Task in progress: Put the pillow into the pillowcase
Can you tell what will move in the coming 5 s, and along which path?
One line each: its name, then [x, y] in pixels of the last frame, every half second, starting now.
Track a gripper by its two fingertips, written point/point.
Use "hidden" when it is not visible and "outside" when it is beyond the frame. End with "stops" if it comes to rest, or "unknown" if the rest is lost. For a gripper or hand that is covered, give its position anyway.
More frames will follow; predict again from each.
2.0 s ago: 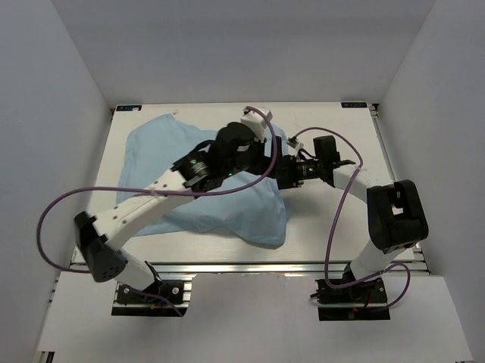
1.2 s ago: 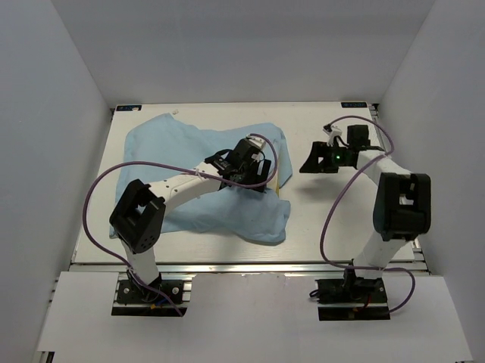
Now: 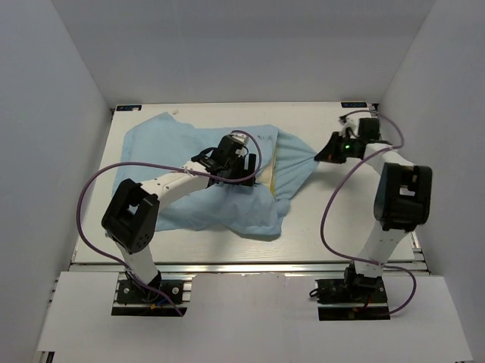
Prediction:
blue and green pillowcase: [207, 177] [229, 171] [225, 171] [224, 171] [224, 171] [224, 170] [225, 172] [226, 173] [223, 170] [224, 168] [228, 173]
cream pillow with yellow edge: [204, 178] [211, 170] [211, 168] [211, 168] [211, 168] [211, 167] [213, 168] [214, 170] [212, 168] [212, 165] hidden
robot's left gripper: [231, 178]/[251, 181] [228, 178]/[248, 179] [224, 174]/[244, 175] [224, 175]/[244, 176] [226, 176]/[245, 178] [226, 175]/[245, 177] [230, 168]/[249, 170] [266, 171]/[283, 182] [258, 192]/[267, 197] [262, 186]/[273, 189] [269, 201]/[278, 208]
robot's right gripper: [315, 159]/[315, 159] [346, 135]/[346, 135] [335, 147]/[351, 140] [285, 190]/[295, 177] [279, 189]/[288, 184] [292, 172]/[292, 172] [289, 173]/[289, 173] [289, 177]/[289, 177] [296, 175]/[296, 175] [295, 177]/[295, 177] [292, 164]/[292, 164]

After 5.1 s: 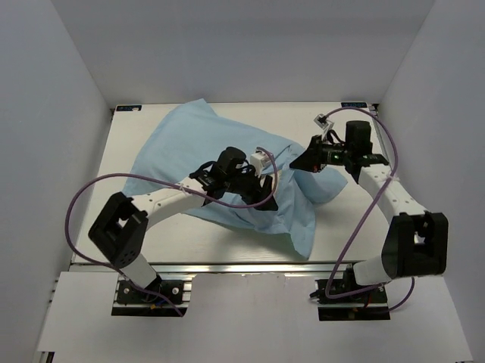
robot's left gripper: [269, 201]/[278, 208] [255, 164]/[268, 172] [249, 176]/[263, 183] [257, 191]/[260, 193] [264, 181]/[264, 181] [268, 170]/[269, 171] [262, 189]/[268, 193] [271, 191]/[280, 197] [276, 163]/[286, 169] [273, 172]/[279, 176] [264, 167]/[268, 169]
robot's right gripper: [289, 164]/[289, 164] [273, 206]/[276, 202] [306, 168]/[321, 159] [279, 203]/[288, 194] [282, 208]/[282, 208] [270, 178]/[270, 178] [275, 189]/[281, 186] [305, 177]/[314, 172] [302, 172]/[310, 175] [298, 161]/[306, 165] [291, 168]/[299, 170]

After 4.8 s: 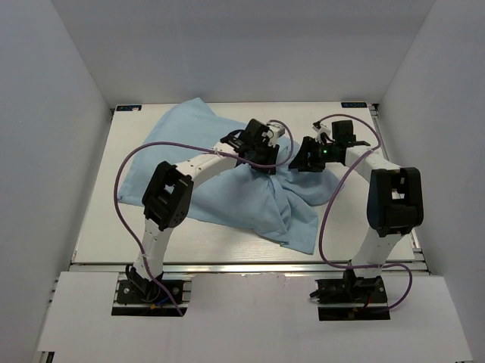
blue and green pillowcase: [224, 175] [217, 169] [217, 169] [217, 169] [216, 170] [215, 174] [216, 177] [215, 178] [213, 181] stops
cream pillow with yellow edge: hidden hidden hidden hidden [203, 167] [203, 170] [204, 171] [204, 172] [200, 175] [197, 177] [195, 177]
robot's left gripper: [269, 171]/[273, 172] [257, 161]/[261, 162] [260, 168]/[268, 170] [285, 181]/[289, 182] [292, 180]/[295, 181] [286, 156]/[293, 159] [276, 179]/[282, 184] [268, 186]/[274, 191] [269, 188]/[278, 194] [231, 145]/[245, 150] [230, 216]/[244, 222]
robot's right gripper: [289, 166]/[298, 169] [288, 171]/[295, 172] [280, 157]/[291, 160] [280, 163]/[289, 166] [287, 176]/[287, 176] [314, 181]/[314, 181] [316, 175]/[316, 175] [319, 152]/[319, 152] [294, 157]/[294, 157] [279, 170]/[279, 170] [255, 170]/[257, 169]

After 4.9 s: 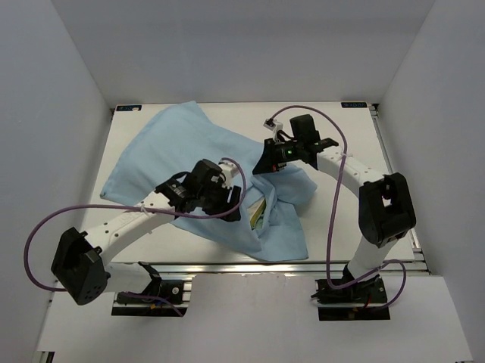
blue and green pillowcase: [210, 183] [210, 183] [210, 183] [210, 183] [210, 182] [210, 180] [210, 181] [210, 181] [211, 176] [206, 167] [244, 167]
cream pillow with yellow edge: [195, 177] [195, 177] [195, 177] [195, 177] [195, 177] hidden hidden hidden [198, 167] hidden hidden
robot's left gripper: [226, 212]/[240, 217] [238, 214]/[244, 216] [240, 209]/[244, 210] [237, 210]/[242, 212] [228, 217]/[237, 220] [222, 221]/[232, 224] [201, 208]/[214, 211] [178, 209]/[191, 209] [176, 213]/[189, 213] [180, 218]/[189, 223] [184, 208]/[187, 222]
robot's right gripper: [253, 172]/[253, 172] [278, 174]/[287, 160] [275, 237]/[272, 215] [263, 229]/[256, 213] [262, 226]/[262, 226] [244, 205]/[244, 202] [253, 200]/[256, 172] [227, 242]/[223, 216] [235, 222]/[235, 202] [230, 194]/[230, 192] [278, 92]/[279, 91]

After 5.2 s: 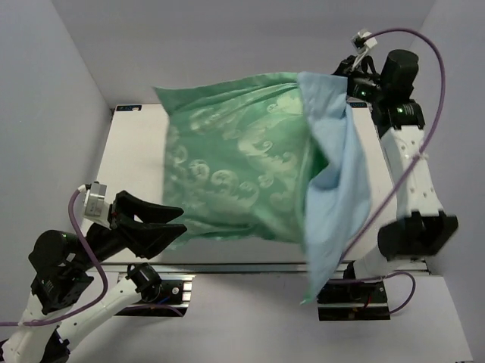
blue and green pillowcase: [263, 169] [264, 210] [264, 210] [264, 210] [263, 207] [261, 204] stops
robot's left gripper: [184, 207]/[187, 222] [202, 205]/[209, 215] [216, 200]/[233, 204] [218, 203]/[234, 204] [202, 193]/[214, 188] [175, 188]/[186, 179] [173, 177]/[184, 169] [206, 175]/[216, 173] [204, 186]/[215, 183] stops
robot's right gripper: [309, 86]/[310, 85] [332, 122]/[348, 118] [294, 197]/[300, 179] [328, 219]/[337, 201] [366, 212]/[383, 196] [364, 158]/[384, 141] [325, 185]/[333, 166] [314, 202]/[323, 186] [354, 185]/[374, 173] [346, 167]/[364, 153] [339, 185]/[350, 172]

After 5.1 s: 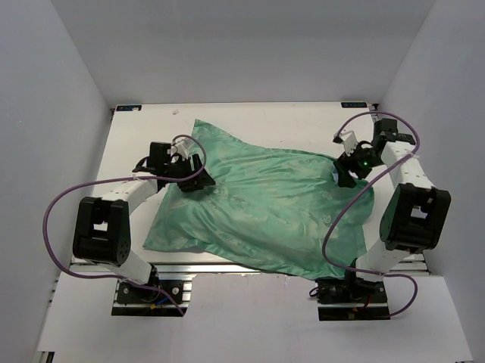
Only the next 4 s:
blue and green pillowcase: [259, 204] [261, 204] [263, 203] [261, 203] [265, 203] [230, 192] [237, 191] stops
robot's left gripper: [203, 186]/[214, 183] [204, 183]/[207, 183] [197, 178]/[206, 175] [173, 168]/[193, 165] [201, 173]/[201, 173] [157, 166]/[157, 166] [154, 163]/[164, 147] [147, 142]/[165, 135] [170, 171]/[186, 175]
robot's right gripper: [339, 185]/[350, 172] [355, 175]/[356, 173] [367, 154]/[389, 145] [343, 166]/[361, 151] [332, 182]/[346, 166] [329, 187]/[342, 172] [327, 185]/[341, 174] [329, 177]/[343, 172] [330, 180]/[347, 180]

